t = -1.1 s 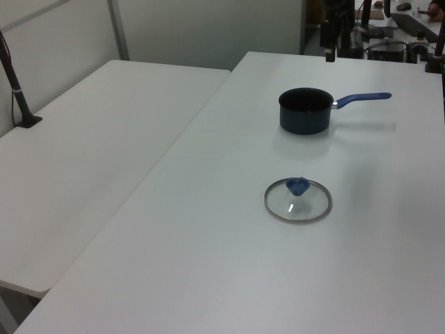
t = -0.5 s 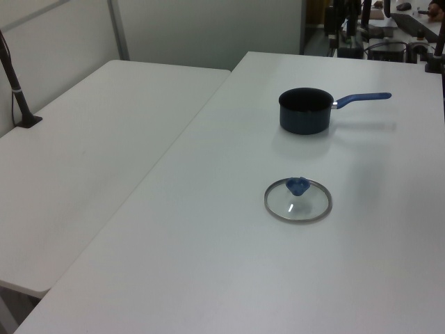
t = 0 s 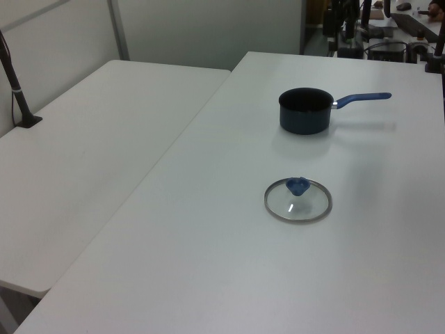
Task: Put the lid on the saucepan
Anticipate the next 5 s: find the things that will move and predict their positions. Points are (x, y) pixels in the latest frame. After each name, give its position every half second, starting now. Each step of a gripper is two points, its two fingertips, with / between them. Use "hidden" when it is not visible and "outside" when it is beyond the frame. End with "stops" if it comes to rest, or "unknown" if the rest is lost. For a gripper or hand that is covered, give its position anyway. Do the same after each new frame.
glass lid with blue knob: (298, 199) (298, 199) (298, 199) (298, 199) (298, 199) (298, 199) (298, 199) (298, 199) (297, 198) (297, 167) (298, 115)
gripper: (349, 39)/(334, 51) (347, 43)/(332, 56) (336, 62)/(325, 76) (317, 95)/(311, 112) (303, 130)/(302, 148) (302, 159)/(303, 180) (299, 177)/(300, 197) (300, 184)/(301, 199) (299, 183)/(300, 197) (298, 152)/(297, 165) (304, 101)/(298, 110)

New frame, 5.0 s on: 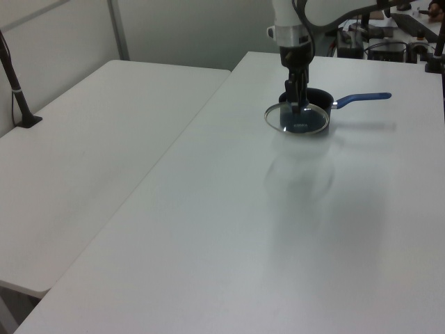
glass lid with blue knob: (297, 118) (311, 97) (310, 93) (308, 93) (306, 95) (306, 96) (311, 99) (314, 99) stops
gripper: (302, 104)/(297, 113) (318, 84)/(312, 92) (318, 81)/(310, 88) (316, 82)/(308, 89) (313, 85)/(305, 92) (313, 86)/(305, 93) (318, 89)/(310, 96) (323, 89)/(313, 96) (324, 83)/(309, 93) (329, 59)/(318, 70) (344, 54)/(335, 65)

